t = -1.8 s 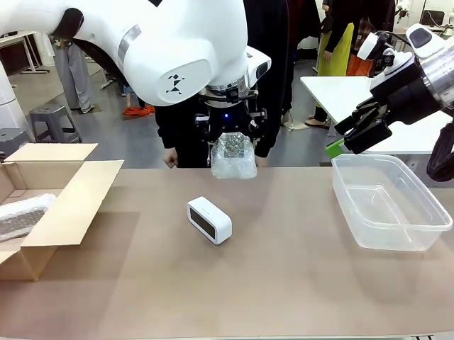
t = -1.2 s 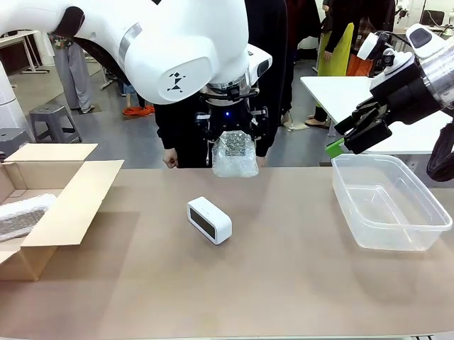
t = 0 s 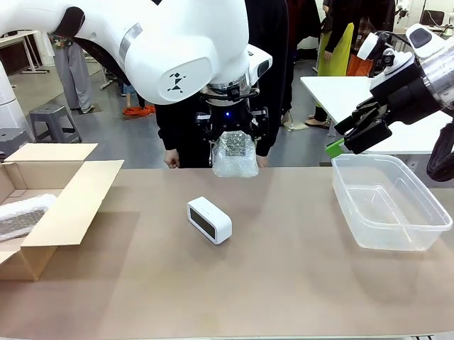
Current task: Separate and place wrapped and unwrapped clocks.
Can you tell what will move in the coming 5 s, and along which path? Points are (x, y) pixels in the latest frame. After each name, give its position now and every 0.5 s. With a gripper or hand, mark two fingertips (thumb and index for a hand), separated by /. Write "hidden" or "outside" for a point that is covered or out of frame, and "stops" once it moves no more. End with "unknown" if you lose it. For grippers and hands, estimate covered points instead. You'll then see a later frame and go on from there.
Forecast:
bubble-wrapped clock: (235, 154) (169, 139) (16, 137) (12, 167) (11, 189) (15, 189) (20, 196) (20, 203) stops
bubble-wrapped clock: (21, 217) (21, 217) (21, 217) (21, 217) (21, 217) (21, 218) (19, 222) (17, 227) stops
robot's left gripper: (253, 145)/(221, 147) (189, 122)/(156, 122) (41, 132)/(1, 133) (20, 180)/outside (25, 182)/outside (27, 174)/outside (28, 170)/outside (26, 170)/outside (32, 158)/outside (9, 98)/outside (15, 99)/outside

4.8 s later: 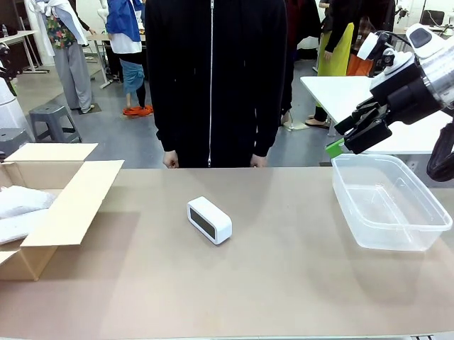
hand on the right: (251, 166)/(256, 168) (251, 166)/(256, 168) (251, 166)/(255, 168) (251, 166)/(256, 168) (251, 166)/(256, 168) (251, 166)/(256, 168) (250, 166)/(255, 168) (249, 166)/(254, 168) (243, 151)/(247, 155) (221, 95)/(222, 109) (220, 111)/(223, 128)
robot's left gripper: (13, 95)/outside (16, 101)/outside (15, 100)/outside (15, 100)/outside (15, 91)/outside (71, 93)/(29, 94) (82, 158)/(77, 148) (85, 168)/(77, 157) (88, 154)/(77, 141) stops

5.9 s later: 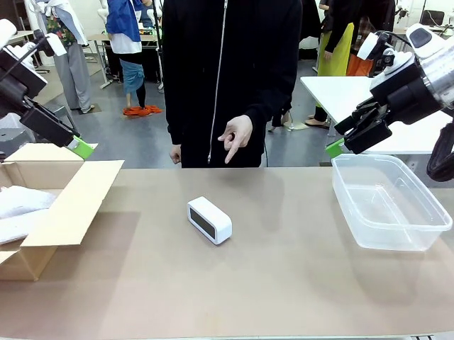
white digital clock: (209, 220) (209, 220) (209, 220) (209, 220) (209, 220) (209, 220) (209, 220) (209, 220) (209, 220) (210, 217) (212, 187)
robot's right gripper: (338, 131)/(329, 152) (275, 157)/(256, 175) (238, 193)/(216, 212) (232, 191)/(209, 208) (231, 196)/(208, 213) (223, 198)/(200, 214) (222, 207)/(200, 223) (219, 217)/(201, 230) (213, 220)/(206, 225) (216, 218)/(204, 227) (219, 187)/(206, 197)

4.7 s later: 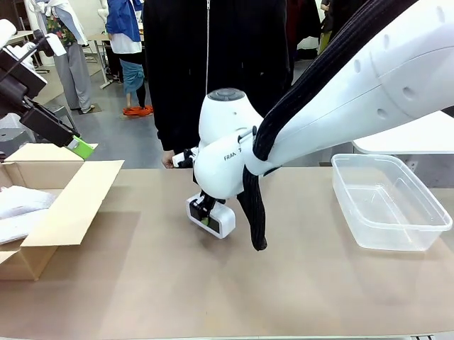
white digital clock: (211, 215) (212, 171) (211, 148) (211, 149) (223, 135) (252, 100) (285, 81) (332, 124) (379, 166) (379, 190) (379, 204)
robot's right gripper: (217, 214)/(205, 223) (219, 164)/(204, 174) (223, 149)/(207, 159) (219, 146)/(204, 156) (219, 146)/(204, 157) (224, 136)/(208, 146) (318, 64)/(299, 69) (378, 109)/(359, 110) (385, 164)/(366, 162) (387, 192)/(369, 189) (391, 202)/(365, 198)

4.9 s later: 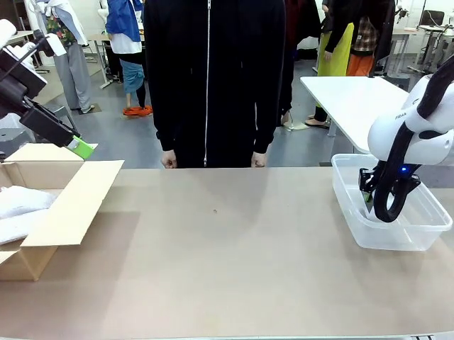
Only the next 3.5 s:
robot's right gripper: (385, 203)/(368, 200) (395, 197)/(367, 194) (400, 192)/(366, 188) (410, 157)/(373, 154) (426, 124)/(385, 120) (423, 117)/(382, 114) (427, 115)/(386, 112) (427, 115)/(386, 112)

